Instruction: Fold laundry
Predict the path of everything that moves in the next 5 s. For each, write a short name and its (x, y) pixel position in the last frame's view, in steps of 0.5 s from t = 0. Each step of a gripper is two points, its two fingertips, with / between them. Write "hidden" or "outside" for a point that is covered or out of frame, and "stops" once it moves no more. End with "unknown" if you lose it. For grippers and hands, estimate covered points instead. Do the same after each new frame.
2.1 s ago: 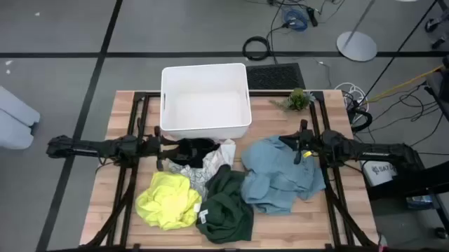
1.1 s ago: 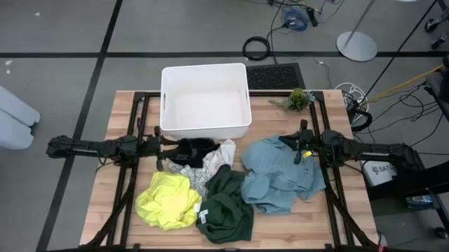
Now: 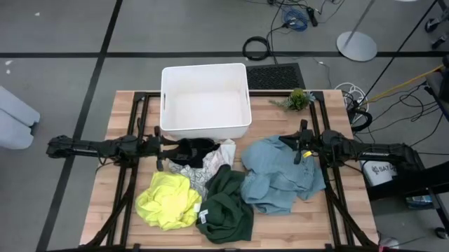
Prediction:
robot's left gripper: (181, 144)/(181, 150) (181, 144)/(181, 150) (181, 144)/(181, 150) (181, 144)/(181, 150) (181, 144)/(181, 150) (181, 144)/(181, 150) (181, 144)/(181, 150) (181, 146)/(181, 151) (175, 141)/(174, 147) (187, 134)/(188, 141) (198, 129)/(198, 141)
robot's right gripper: (278, 137)/(278, 137) (278, 137)/(278, 137) (278, 137)/(278, 137) (278, 137)/(278, 137) (278, 137)/(278, 137) (278, 137)/(278, 137) (278, 137)/(278, 137) (279, 135)/(279, 134) (283, 129)/(283, 128) (283, 127)/(284, 125) (278, 125)/(281, 116)

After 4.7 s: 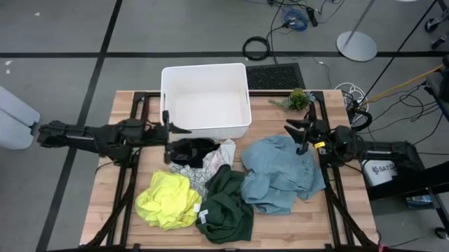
robot's left gripper: (194, 131)/(194, 139) (199, 134)/(199, 147) (202, 143)/(201, 156) (202, 145)/(201, 158) (206, 151)/(205, 164) (221, 158)/(220, 171) (250, 169)/(248, 183) (254, 166)/(255, 179) (254, 164)/(255, 177) (252, 168)/(253, 180) (252, 173)/(252, 186)
robot's right gripper: (284, 125)/(285, 119) (273, 132)/(275, 122) (285, 154)/(289, 147) (290, 175)/(292, 167) (284, 181)/(286, 172) (285, 181)/(286, 172) (281, 179)/(282, 169) (281, 179)/(280, 169) (290, 184)/(289, 174) (289, 183)/(290, 175) (282, 186)/(282, 185)

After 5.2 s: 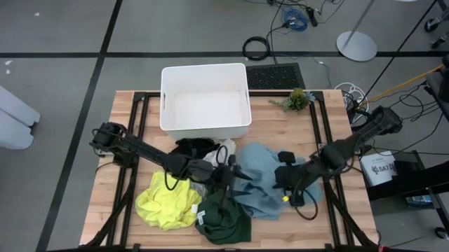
light blue denim garment: (273, 182) (271, 181) (270, 181) (270, 181) (270, 181) (269, 180) (268, 177) (268, 176) (268, 175) (266, 173) (264, 171)
robot's left gripper: (253, 180)/(251, 194) (251, 170)/(252, 184) (252, 174)/(252, 188) (252, 174)/(253, 181) (252, 176)/(252, 176) (248, 161)/(248, 161) (241, 154)/(241, 154) (242, 151)/(242, 151) stops
robot's right gripper: (272, 185)/(272, 184) (261, 177)/(261, 176) (263, 184)/(263, 183) (259, 185)/(259, 185) (266, 180)/(262, 169) (282, 172)/(282, 159) (284, 197)/(284, 183) (272, 201)/(274, 192) (270, 194)/(273, 187) (263, 180)/(267, 174) (254, 181)/(258, 173)

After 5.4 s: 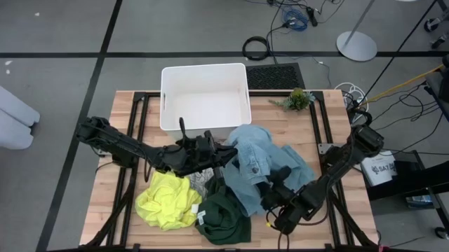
light blue denim garment: (262, 170) (262, 169) (261, 170) (261, 171) (260, 172) (260, 171) (259, 166) (258, 165) (258, 165) (257, 165) (257, 161)
robot's left gripper: (241, 147)/(241, 147) (241, 147)/(241, 148) (241, 148)/(242, 148) (231, 146)/(231, 146) (232, 151)/(232, 152) (231, 147)/(232, 150) (234, 134)/(234, 136) (233, 129)/(233, 131) (232, 130)/(233, 131) (231, 126)/(231, 127) (225, 117)/(226, 118)
robot's right gripper: (253, 175)/(257, 167) (247, 170)/(251, 163) (250, 170)/(250, 170) (282, 170)/(282, 170) (310, 127)/(310, 127) (280, 172)/(280, 172) (246, 196)/(246, 196) (240, 206)/(240, 205) (239, 220)/(235, 203) (272, 204)/(272, 188) (257, 191)/(264, 180)

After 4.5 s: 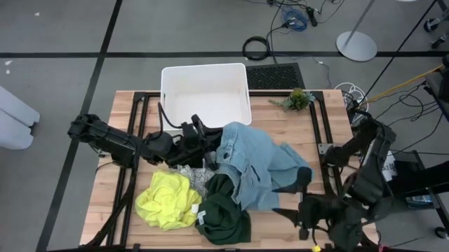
light blue denim garment: (257, 165) (257, 161) (256, 157) (256, 154) (255, 156) (254, 157) (254, 158) (254, 159) (255, 159) (257, 169) (255, 174)
robot's left gripper: (231, 126)/(231, 127) (225, 117)/(226, 118) (226, 117)/(227, 118) (228, 120)/(229, 121) (231, 124)/(231, 125) (230, 118)/(230, 119) (229, 115)/(229, 116) (231, 118)/(232, 119) (231, 117)/(231, 118) (240, 146)/(240, 148) (239, 169)/(239, 170)
robot's right gripper: (272, 204)/(272, 188) (257, 191)/(264, 180) (240, 173)/(248, 164) (237, 155)/(241, 149) (237, 142)/(237, 141) (261, 159)/(261, 159) (243, 180)/(243, 180) (231, 197)/(231, 188) (269, 173)/(277, 161) (261, 164)/(265, 152) (259, 183)/(255, 172)

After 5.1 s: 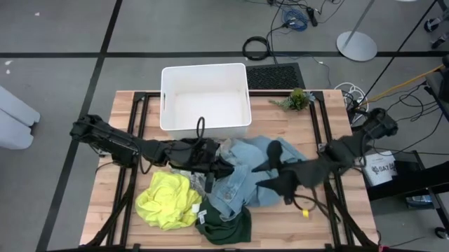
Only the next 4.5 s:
light blue denim garment: (255, 174) (255, 176) (257, 174) (259, 172) (260, 170) (260, 170) stops
robot's left gripper: (239, 169)/(239, 170) (239, 174)/(239, 176) (239, 176)/(238, 178) (232, 166)/(232, 174) (225, 176)/(224, 184) (219, 180)/(219, 188) (226, 179)/(227, 187) (227, 177)/(229, 185) (228, 176)/(229, 177) (237, 186)/(237, 186)
robot's right gripper: (255, 181)/(251, 170) (244, 175)/(238, 164) (242, 176)/(240, 172) (256, 164)/(256, 164) (260, 157)/(260, 157) (259, 155)/(259, 155) (258, 152)/(258, 152) (261, 153)/(261, 152) (263, 153)/(263, 152) (252, 142)/(252, 135)

